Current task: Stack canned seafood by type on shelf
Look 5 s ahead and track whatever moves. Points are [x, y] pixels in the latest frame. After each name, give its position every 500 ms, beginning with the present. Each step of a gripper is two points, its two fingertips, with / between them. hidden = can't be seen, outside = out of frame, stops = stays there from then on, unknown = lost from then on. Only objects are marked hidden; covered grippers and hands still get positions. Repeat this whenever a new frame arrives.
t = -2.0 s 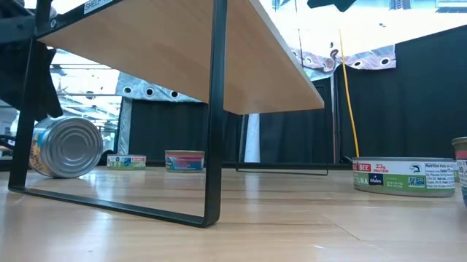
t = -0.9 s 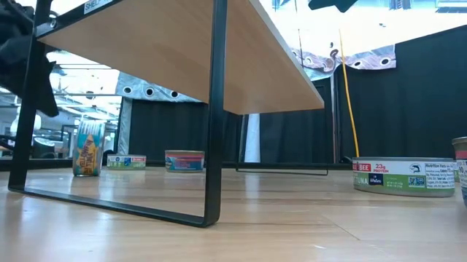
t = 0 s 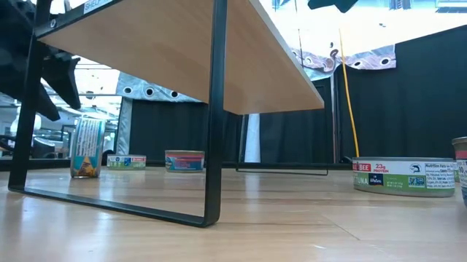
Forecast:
teal and orange labelled can: [88, 148] [88, 148] [88, 148] [88, 148] [92, 130] [97, 99] [103, 67] hidden hidden hidden hidden
left gripper: [57, 121]/[78, 109] [43, 98]/[76, 99] [96, 80]/[117, 72] [73, 108]/[110, 103] [68, 106]/[111, 103] [76, 84]/[116, 84] [84, 63]/[121, 65] outside outside outside outside

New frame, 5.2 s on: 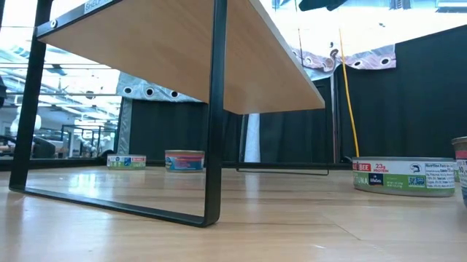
left gripper: outside outside outside outside outside outside outside outside [160, 119]/[166, 115] [168, 139]/[174, 137] [165, 148]/[172, 146]
right gripper: [300, 9]/[301, 4] [269, 48]/[267, 35] [257, 55]/[252, 41] [255, 55]/[252, 42] [254, 55]/[252, 45] [255, 54]/[254, 45] [260, 52]/[259, 43] [271, 47]/[272, 38] [283, 41]/[286, 32] [287, 43]/[290, 33] [288, 44]/[291, 34]

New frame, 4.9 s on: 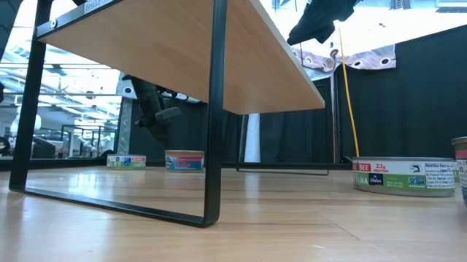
blue labelled can: hidden hidden [168, 154] [160, 152] [157, 152] [161, 152] stops
left gripper: [165, 147]/[172, 145] [165, 152]/[173, 150] [157, 157]/[167, 155] [141, 161]/[152, 160] [136, 125]/[141, 122] [135, 82]/[150, 79] [148, 105]/[164, 103] [149, 126]/[168, 122] [154, 134]/[174, 132] [154, 148]/[177, 145] [153, 152]/[171, 149]
right gripper: [287, 44]/[290, 34] [288, 44]/[291, 35] [288, 44]/[291, 35] [291, 46]/[293, 37] [295, 48]/[298, 39] [296, 48]/[299, 39] [299, 46]/[304, 29] stops

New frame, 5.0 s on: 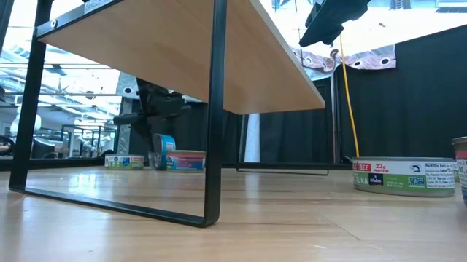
blue labelled can: [163, 152] [160, 146] hidden hidden hidden hidden hidden hidden hidden hidden [282, 1]
right gripper: [300, 45]/[306, 26] [300, 45]/[306, 26] [273, 22]/[276, 12] outside outside outside outside outside outside outside [293, 3]/[286, 0]

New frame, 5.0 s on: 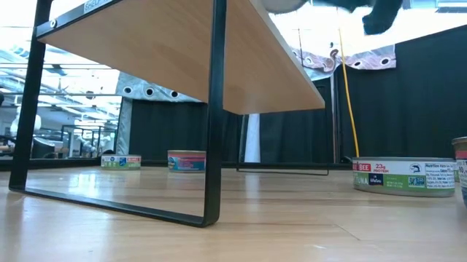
blue labelled can: [282, 1] [254, 10] [249, 12] hidden hidden hidden hidden hidden hidden hidden hidden
right gripper: [293, 3]/[286, 0] [257, 25]/[255, 1] [253, 28]/[251, 4] [247, 19]/[246, 1] [244, 20]/[244, 2] [250, 7]/[250, 1] [250, 6]/[250, 0] outside outside outside outside

